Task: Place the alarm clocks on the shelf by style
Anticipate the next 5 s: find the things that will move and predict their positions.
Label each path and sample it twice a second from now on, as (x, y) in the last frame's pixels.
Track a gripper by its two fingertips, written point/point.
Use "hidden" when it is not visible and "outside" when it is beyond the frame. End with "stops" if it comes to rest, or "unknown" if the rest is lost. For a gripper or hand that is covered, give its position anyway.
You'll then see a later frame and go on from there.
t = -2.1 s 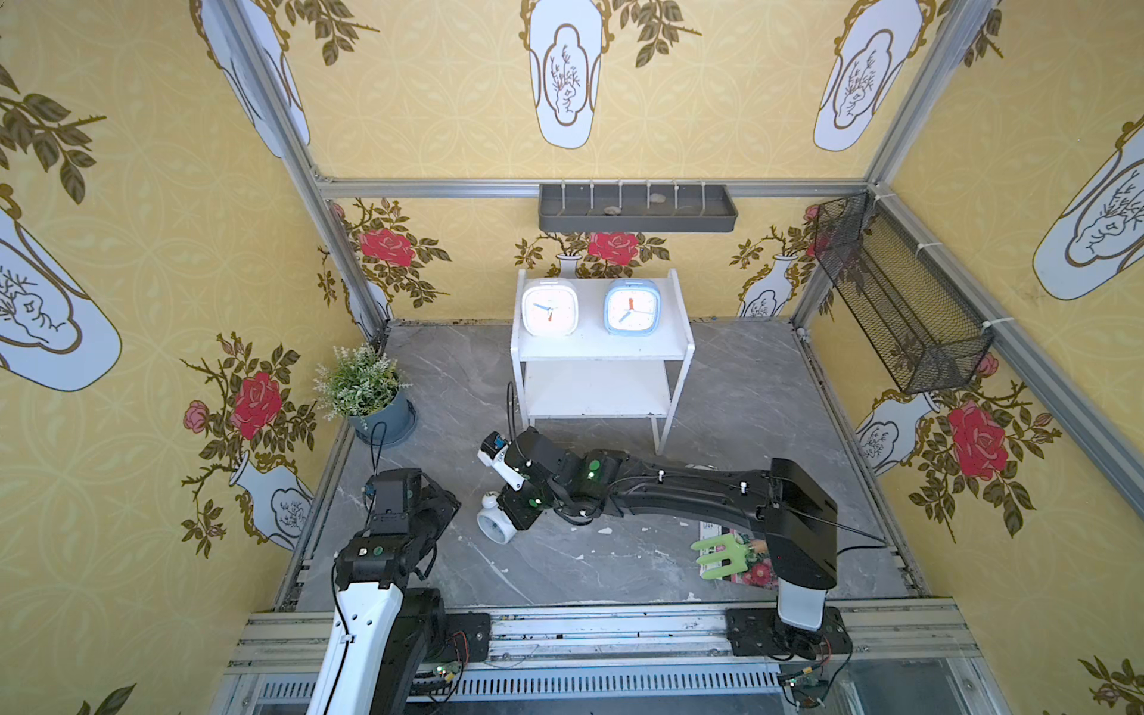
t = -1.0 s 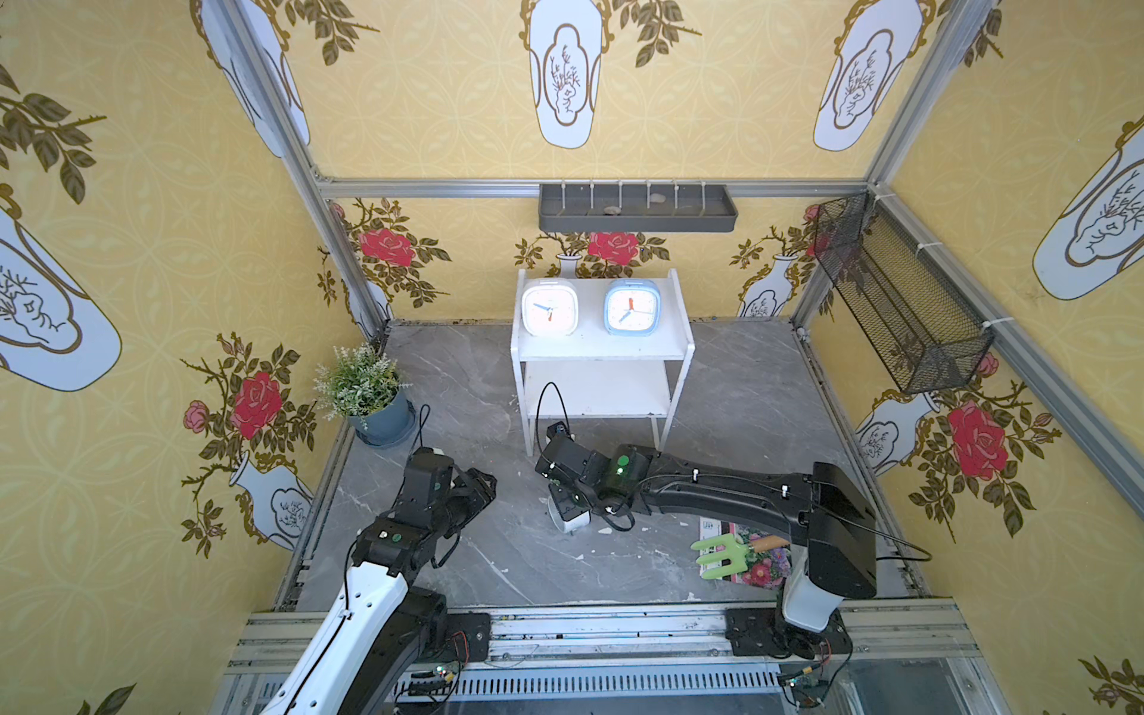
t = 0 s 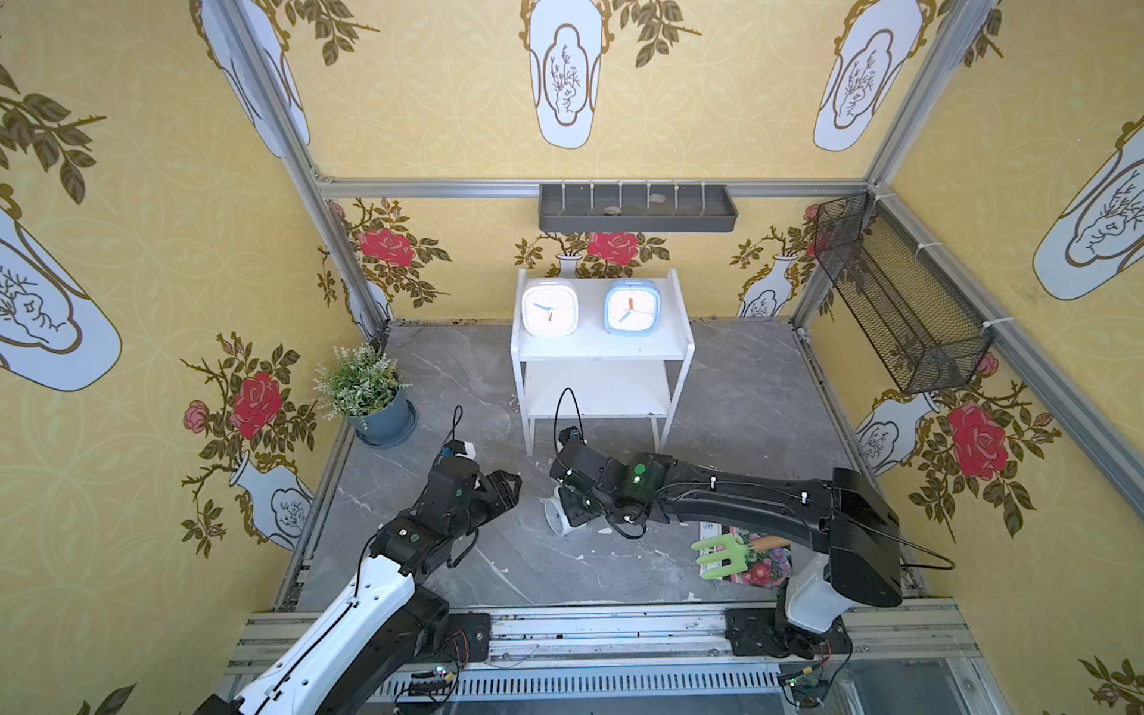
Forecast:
white twin-bell alarm clock: (565, 513) (566, 513) (568, 509) (571, 500) (594, 484) (618, 482) (619, 488) (615, 492) (612, 493) (609, 490) (604, 484)
robot's left gripper: (497, 493)/(519, 480) (505, 486)/(530, 477) (493, 481)/(522, 470) (481, 468)/(521, 457) (508, 453)/(553, 464) (573, 467)/(612, 511) (592, 467)/(628, 516) (595, 473)/(629, 522) (587, 474)/(622, 521) (588, 473)/(619, 514) (587, 472)/(617, 509)
robot's right gripper: (567, 497)/(578, 493) (569, 497)/(575, 494) (573, 498)/(574, 497) (575, 489)/(577, 489) (609, 471)/(610, 470) (634, 468)/(635, 467) (632, 476)/(633, 475) (631, 480)/(631, 480) (628, 480)/(629, 480) stops

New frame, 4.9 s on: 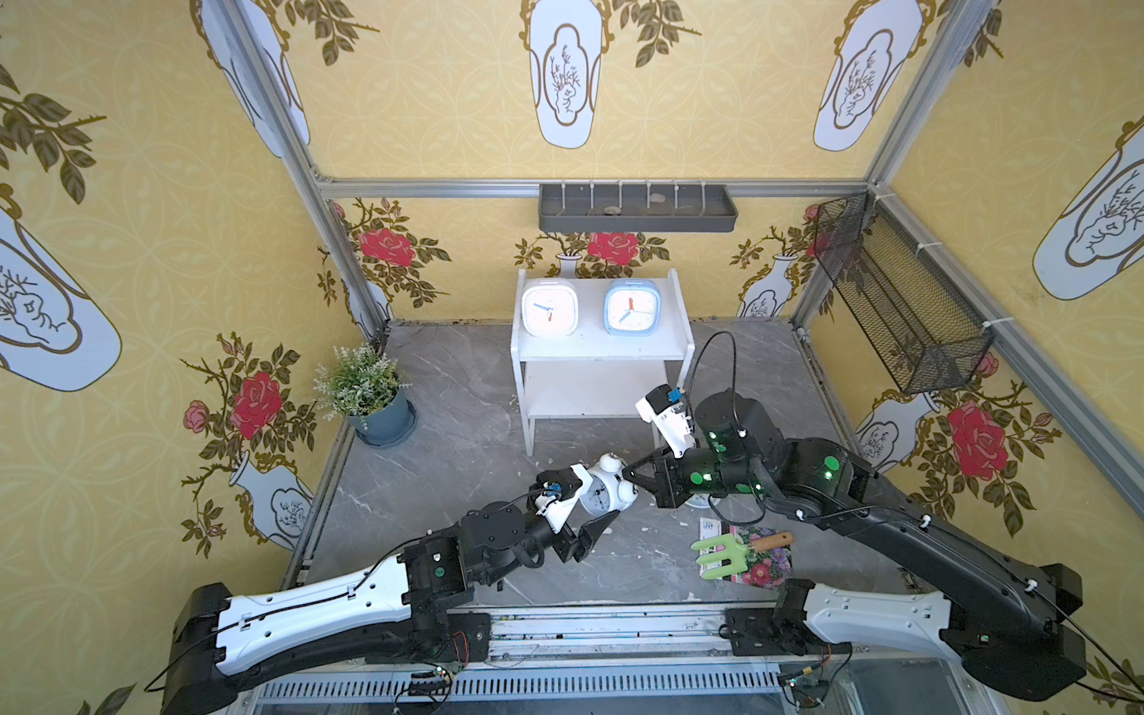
white twin-bell alarm clock: (606, 486) (597, 475) (574, 448) (564, 429) (562, 416) (565, 405) (568, 394) stops
robot's left gripper: (587, 472)/(617, 510) (576, 466)/(609, 498) (551, 445)/(592, 459) (541, 431)/(583, 439) (536, 414)/(577, 420) (553, 404)/(592, 408) (550, 397)/(589, 397) (554, 395)/(593, 394) stops
robot's right gripper: (624, 474)/(625, 473) (630, 454)/(658, 443) (663, 455)/(687, 447) (681, 458)/(703, 451) (676, 456)/(698, 450) (682, 456)/(702, 450) (687, 458)/(706, 452) stops

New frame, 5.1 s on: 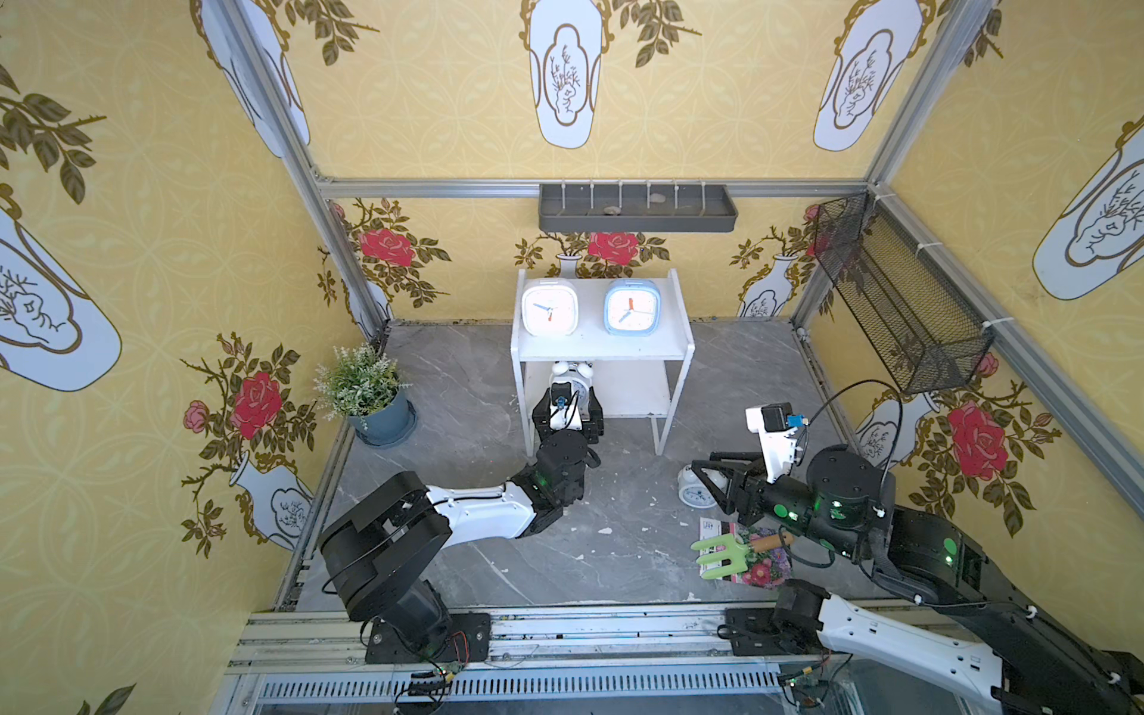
robot's left gripper: (551, 389)/(590, 388) (548, 389)/(598, 389) (548, 390)/(598, 390) (548, 396)/(597, 398) (541, 408)/(590, 410) (528, 439)/(578, 448) (481, 468)/(523, 464) (499, 475)/(532, 468) stops
robot's right gripper: (691, 464)/(708, 457) (691, 464)/(709, 457) (691, 463)/(709, 456) (688, 466)/(710, 457) (689, 466)/(716, 455) (673, 461)/(704, 455) (690, 462)/(714, 465) (708, 463)/(730, 473) (698, 454)/(727, 464) (688, 459)/(716, 466) (682, 471)/(705, 475)

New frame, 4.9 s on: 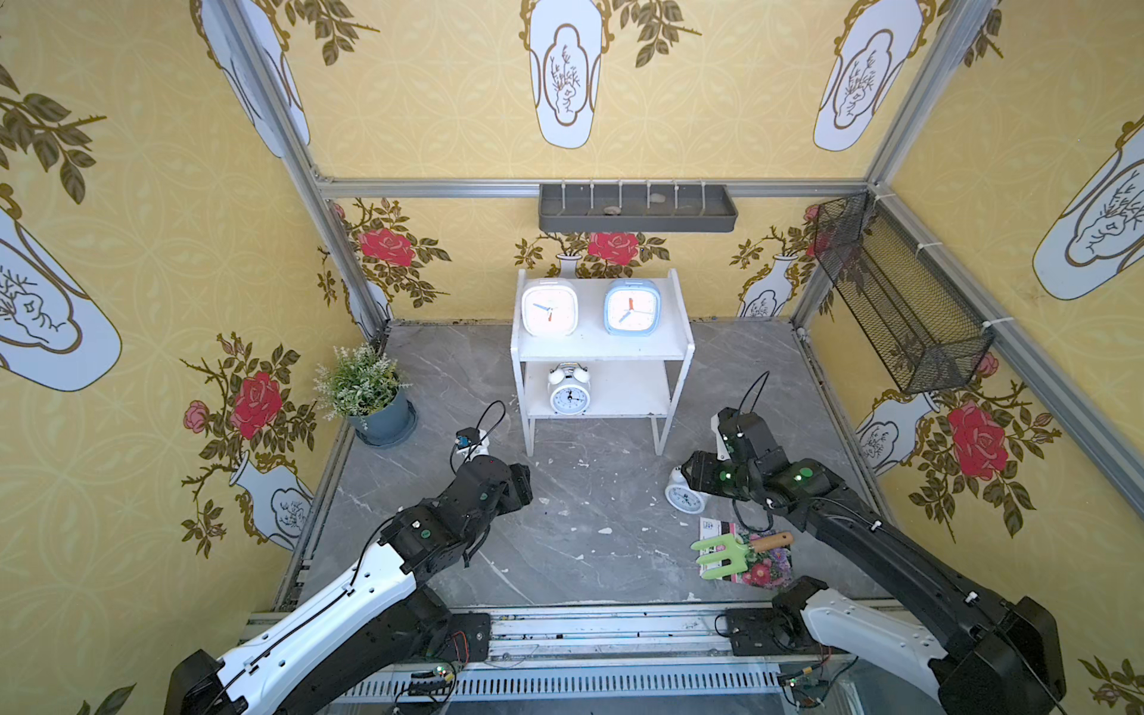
white twin-bell alarm clock: (688, 490) (681, 493) (673, 496) (645, 508) (628, 511) (628, 509) (631, 508) (634, 500) (631, 496) (636, 493) (644, 479)
robot's left gripper: (494, 480)/(528, 470) (494, 480)/(528, 470) (497, 477)/(532, 467) (496, 476)/(532, 466) (506, 483)/(547, 473) (517, 483)/(555, 476) (517, 484)/(555, 478) (530, 474)/(571, 476) (538, 472)/(582, 484) (553, 469)/(597, 494) (563, 463)/(605, 497)
robot's right gripper: (683, 469)/(706, 474) (686, 479)/(696, 480) (685, 484)/(686, 484) (649, 498)/(650, 498) (630, 503)/(632, 502) (629, 498)/(638, 496) (636, 493)/(636, 493) (639, 488)/(640, 487) (637, 482)/(638, 481) (638, 480)/(639, 480) (650, 465)/(651, 465)

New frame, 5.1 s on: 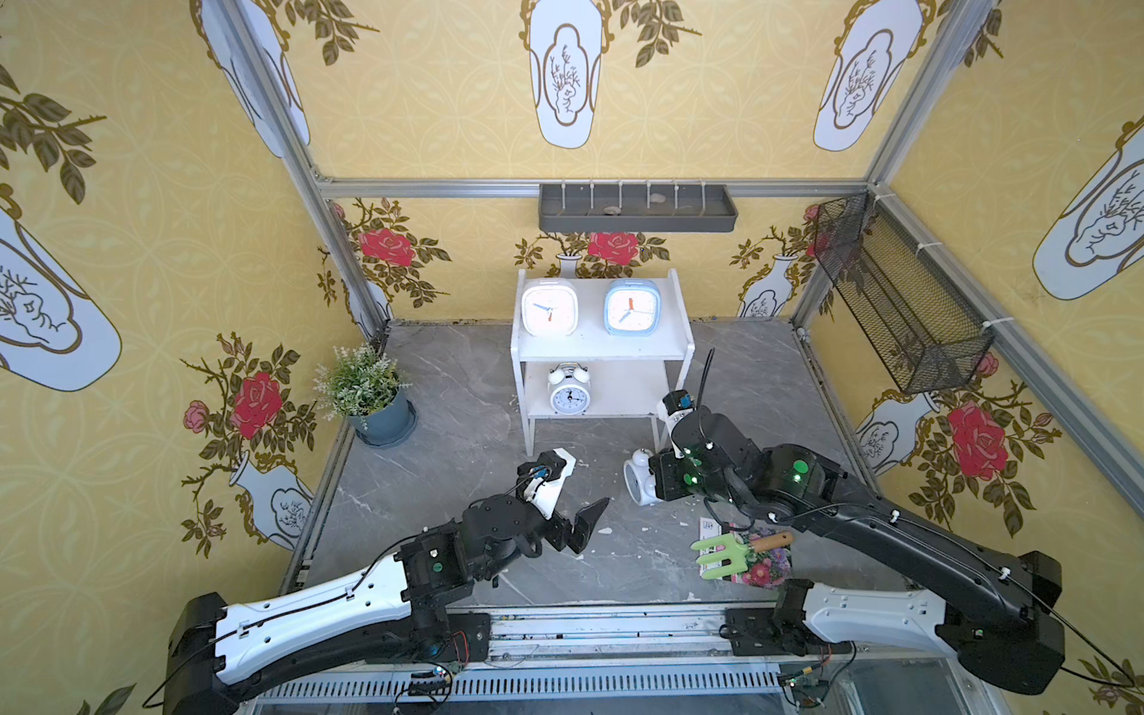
white twin-bell alarm clock: (645, 477) (626, 483) (617, 484) (611, 490) (607, 491) (603, 490) (598, 479) (616, 445) (618, 412) (622, 400) (625, 394)
robot's left gripper: (566, 464)/(608, 500) (589, 471)/(626, 517) (589, 468)/(626, 515) (588, 469)/(625, 516) (589, 471)/(624, 516) (589, 472)/(620, 513) (581, 466)/(616, 502) (591, 438)/(635, 456) (598, 412)/(642, 419) (605, 399)/(649, 404) (608, 392)/(651, 394)
robot's right gripper: (650, 462)/(652, 462) (634, 463)/(635, 462) (623, 466)/(624, 465) (619, 472)/(620, 472) (613, 474)/(614, 473) (611, 471)/(612, 471) (641, 444)/(658, 440) (725, 441)/(745, 445) (755, 450)/(770, 453) stops

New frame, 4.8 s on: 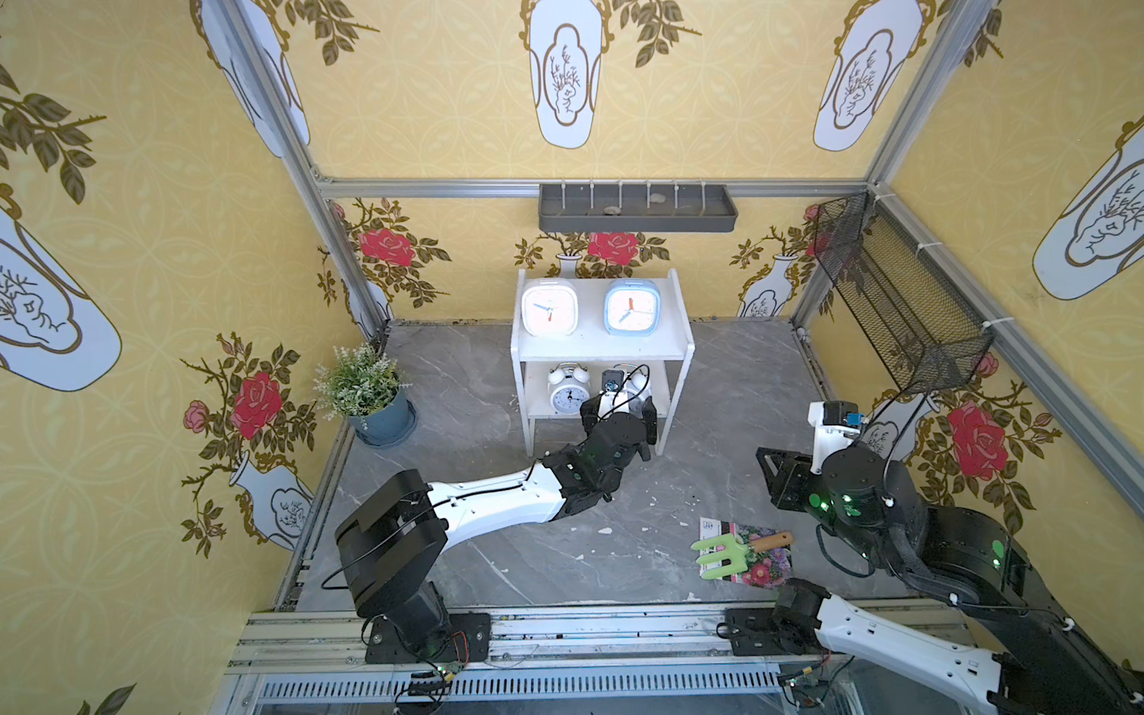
robot's left gripper: (606, 394)/(649, 398) (607, 394)/(650, 395) (608, 390)/(651, 390) (610, 389)/(653, 389) (610, 391)/(657, 391) (610, 393)/(659, 394) (605, 398)/(655, 401) (612, 403)/(662, 409) (602, 412)/(652, 419) (587, 427)/(637, 437) (541, 441)/(593, 443)
robot's right gripper: (757, 451)/(771, 453) (762, 453)/(775, 455) (762, 458)/(774, 460) (766, 458)/(778, 460) (768, 460)/(780, 461) (769, 460)/(780, 461) (763, 459)/(780, 461) (759, 457)/(780, 460) (754, 457)/(776, 459) (691, 451)/(692, 451) (645, 433)/(665, 431)

